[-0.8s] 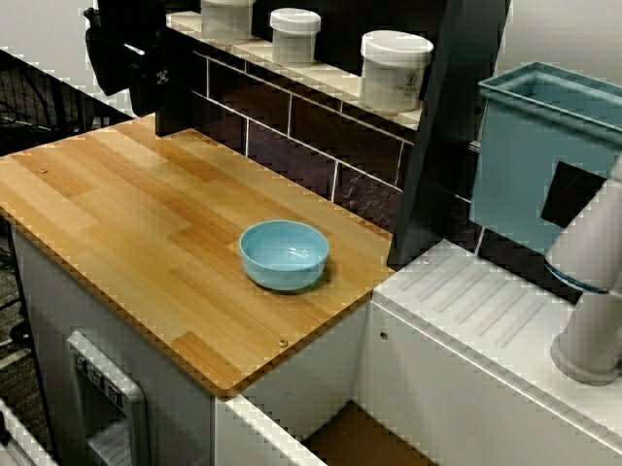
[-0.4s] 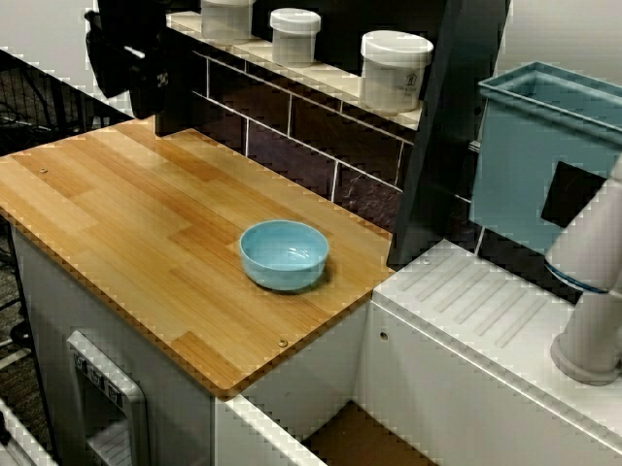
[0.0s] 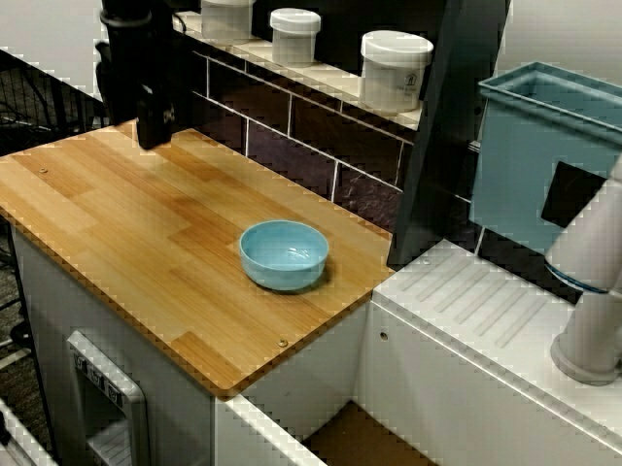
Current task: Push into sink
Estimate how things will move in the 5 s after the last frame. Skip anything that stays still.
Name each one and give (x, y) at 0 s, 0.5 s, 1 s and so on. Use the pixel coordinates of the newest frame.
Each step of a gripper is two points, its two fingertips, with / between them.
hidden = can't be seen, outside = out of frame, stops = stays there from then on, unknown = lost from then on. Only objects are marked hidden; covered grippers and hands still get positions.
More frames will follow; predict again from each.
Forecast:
light blue bowl: (284, 255) (284, 255) (284, 255) (284, 255) (284, 255) (285, 256) (289, 260) (301, 267) (311, 271) stops
black robot gripper: (120, 122)/(150, 147) (142, 140)/(172, 165) (165, 163)/(194, 189) (182, 180)/(209, 205) (195, 191)/(223, 217) (206, 201)/(233, 228) (216, 214)/(243, 241) (218, 225)/(243, 252) (210, 223)/(236, 250) (201, 201)/(225, 229) (236, 200)/(260, 228)

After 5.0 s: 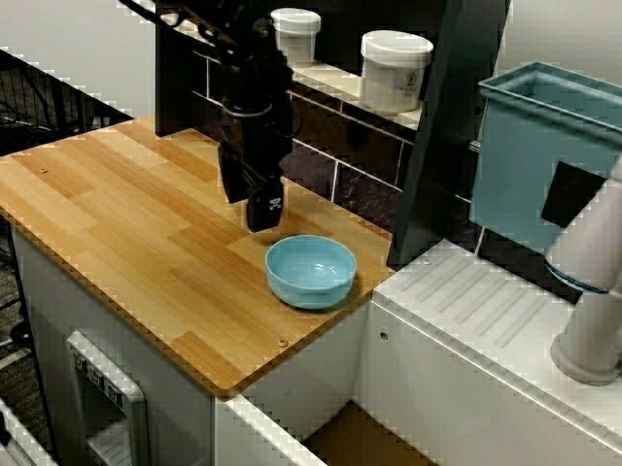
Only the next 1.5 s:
light blue bowl: (311, 271) (313, 274) (325, 289) (347, 322)
black robot gripper: (236, 200)/(260, 228) (261, 212)/(285, 241) (269, 236)/(294, 266) (264, 259)/(290, 294)

